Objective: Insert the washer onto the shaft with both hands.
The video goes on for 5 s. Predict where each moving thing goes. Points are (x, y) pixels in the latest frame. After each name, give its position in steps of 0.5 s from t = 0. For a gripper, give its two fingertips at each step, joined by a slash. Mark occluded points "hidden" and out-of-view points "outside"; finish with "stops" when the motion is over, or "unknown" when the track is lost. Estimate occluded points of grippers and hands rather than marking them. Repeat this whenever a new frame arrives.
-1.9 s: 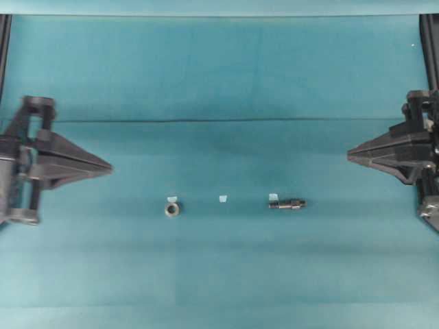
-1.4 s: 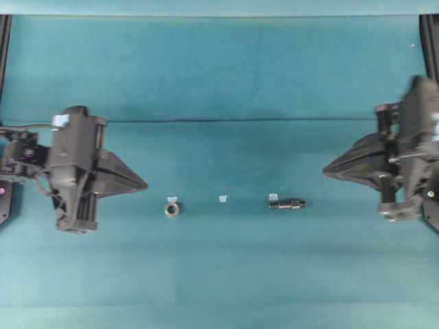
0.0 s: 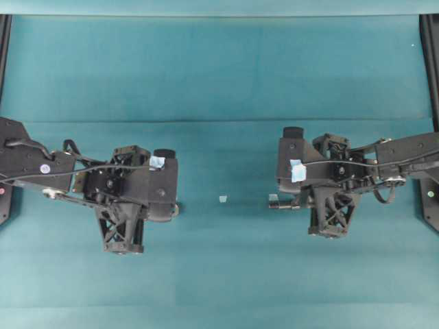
robot's left gripper: (168, 211)/(168, 214) (166, 193)/(166, 236) (167, 196)/(167, 237) (175, 192)/(176, 232) (178, 192)/(179, 230) (174, 193)/(175, 231) (176, 193)/(177, 232) (176, 193)/(177, 232) (176, 193)/(177, 232) (176, 195)/(177, 230) (177, 206)/(177, 221)
robot's right gripper: (294, 199)/(295, 194) (293, 223)/(292, 177) (294, 226)/(293, 181) (299, 227)/(297, 183) (298, 228)/(296, 183) (297, 228)/(295, 184) (294, 228)/(293, 185) (293, 223)/(293, 180) (293, 222)/(293, 180) (293, 220)/(293, 182) (295, 201)/(295, 198)

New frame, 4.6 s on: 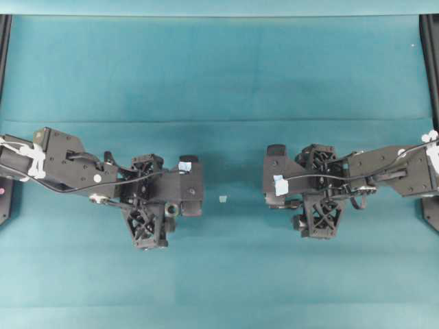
metal washer: (172, 210) hidden hidden hidden (201, 204) (208, 205) (217, 205) (225, 206) (228, 209) (230, 212) (234, 216)
dark metal shaft: (287, 204) (284, 202) (282, 199) (280, 197) (279, 201) (274, 206) (269, 211) (264, 217) (255, 218) (247, 218) (247, 219)
robot's left gripper: (177, 197)/(178, 227) (177, 206)/(177, 221) (178, 207)/(178, 221) (189, 204)/(189, 220) (205, 196)/(204, 212) (209, 192)/(208, 209) (210, 193)/(209, 210) (227, 198)/(227, 214) (232, 198)/(232, 215) (232, 204)/(232, 221) (236, 206)/(236, 223)
robot's right gripper: (294, 215)/(294, 185) (295, 201)/(295, 198) (295, 202)/(295, 199) (287, 196)/(287, 193) (286, 204)/(285, 201) (286, 206)/(286, 203) (276, 210)/(276, 206) (271, 220)/(270, 216) (265, 220)/(265, 217) (259, 221)/(258, 217) (255, 221)/(255, 217)

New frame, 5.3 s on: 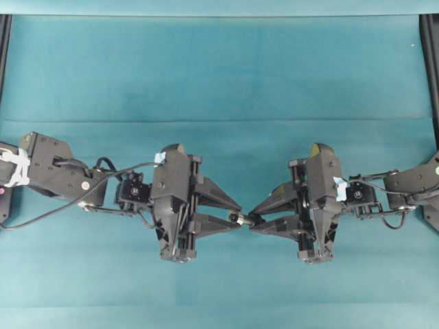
metal washer: (237, 218) (242, 220) (245, 221) stops
robot's left gripper: (240, 210)/(239, 227) (243, 212)/(242, 230) (244, 213)/(243, 230) (250, 215)/(249, 231) (250, 211)/(250, 236) (249, 206)/(250, 249) (224, 201)/(224, 244) (192, 185)/(190, 230) (181, 184)/(178, 229) stops

